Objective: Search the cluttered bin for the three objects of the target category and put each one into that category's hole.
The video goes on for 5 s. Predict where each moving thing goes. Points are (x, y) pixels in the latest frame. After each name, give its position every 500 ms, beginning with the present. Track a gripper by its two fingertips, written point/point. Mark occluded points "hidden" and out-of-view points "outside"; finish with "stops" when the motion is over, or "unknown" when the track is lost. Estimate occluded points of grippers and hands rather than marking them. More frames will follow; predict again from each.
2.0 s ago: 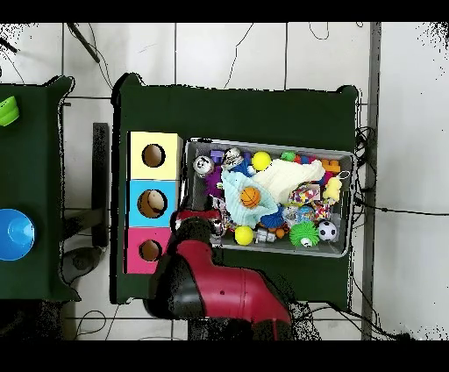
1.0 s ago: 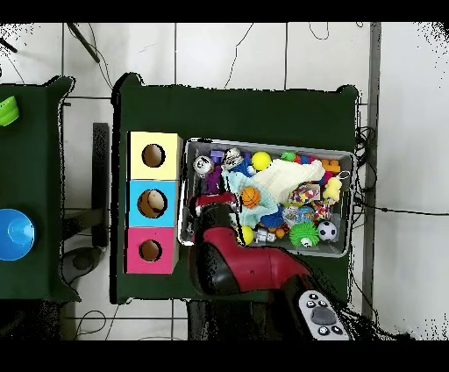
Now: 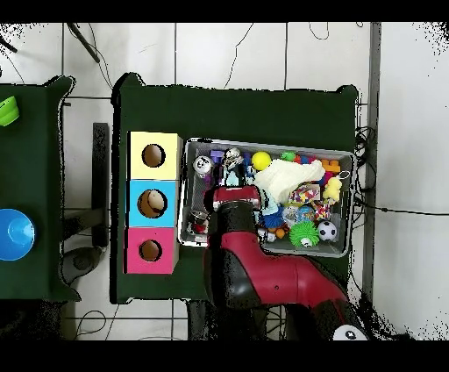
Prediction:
gripper: (225, 166)/(243, 164) (225, 170)/(242, 167) (229, 168)/(245, 165) (235, 172)/(250, 169) (237, 177)/(252, 174) (238, 177)/(253, 173) (247, 178)/(261, 172) (259, 179)/(272, 173) (262, 177)/(275, 171) (269, 176)/(282, 171) (274, 178)/(287, 173)

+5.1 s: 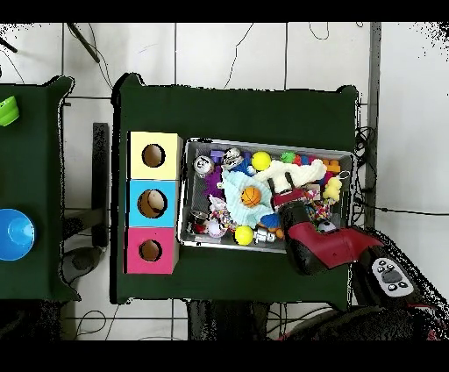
gripper: (275, 177)/(287, 173) (279, 170)/(282, 169) (278, 167)/(278, 167) (272, 161)/(272, 161) (270, 161)/(270, 161) (269, 159)/(270, 159) (259, 160)/(274, 158) (260, 159)/(274, 157) (262, 169)/(276, 167) (263, 171)/(276, 170) (270, 171)/(270, 171)

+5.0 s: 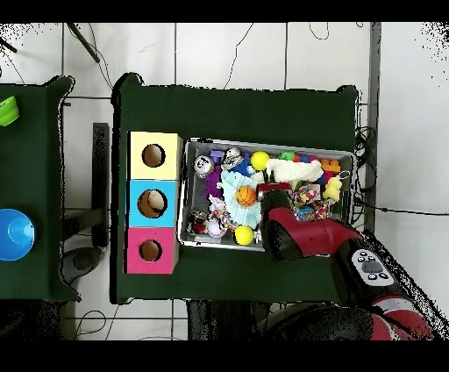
cream cloth: (291, 173) (291, 172) (289, 171) (284, 170) (274, 164) (268, 163) (243, 167) (214, 179) (204, 188) (210, 182) (210, 186)
gripper: (270, 171)/(270, 171) (271, 170)/(271, 170) (274, 172)/(274, 172) (265, 169)/(265, 169) (261, 167)/(261, 167) (262, 168)/(262, 168) (247, 179)/(247, 179) (207, 194)/(207, 194) (201, 197)/(201, 197) (216, 194)/(216, 194) (218, 203)/(218, 203)

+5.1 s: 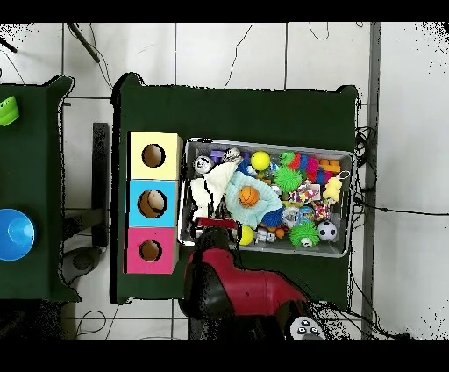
cream cloth: (210, 187) (208, 192) (206, 195) stops
gripper: (217, 205)/(217, 205) (213, 212)/(215, 213) (207, 212)/(222, 213) (211, 211)/(226, 212) (236, 211)/(250, 212) (250, 199)/(265, 199) (251, 184)/(266, 183) (255, 175)/(270, 173) (259, 167)/(274, 166) (254, 163)/(268, 161) (247, 159)/(261, 158)

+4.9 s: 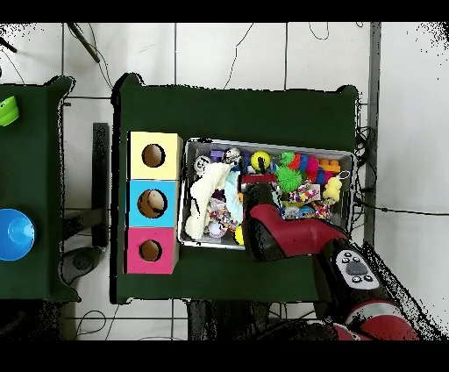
gripper: (248, 158)/(262, 157) (247, 162)/(260, 161) (253, 161)/(267, 161) (272, 157)/(286, 157) (267, 154)/(281, 154) (265, 153)/(279, 153) (276, 160)/(290, 161) (269, 164)/(283, 165) (259, 160)/(273, 161) (263, 164)/(276, 165) (264, 174)/(277, 176)

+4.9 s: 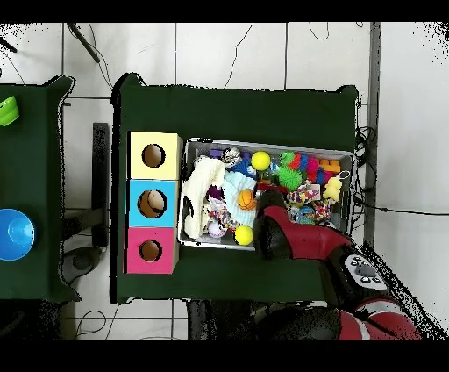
light blue cloth: (246, 199) (243, 200) (243, 202) (244, 203) (244, 204) (246, 204) (249, 202) (252, 200) stops
small orange basketball: (247, 199) (245, 207) (243, 215) (242, 213) (242, 212) (236, 213) (223, 212) (214, 207) (211, 194) (207, 196) (207, 196)
small tan toy animal: hidden hidden hidden hidden (262, 218) (272, 210) (274, 201) (260, 193) (238, 189) (216, 195) (210, 206)
gripper: (264, 174)/(277, 176) (260, 188)/(273, 191) (262, 201)/(269, 202) (264, 208)/(264, 208) (266, 209)/(266, 209) (281, 205)/(281, 205) (288, 203)/(288, 203) (274, 190)/(274, 190) (245, 187)/(245, 187) (226, 193)/(226, 193) (219, 208)/(219, 208)

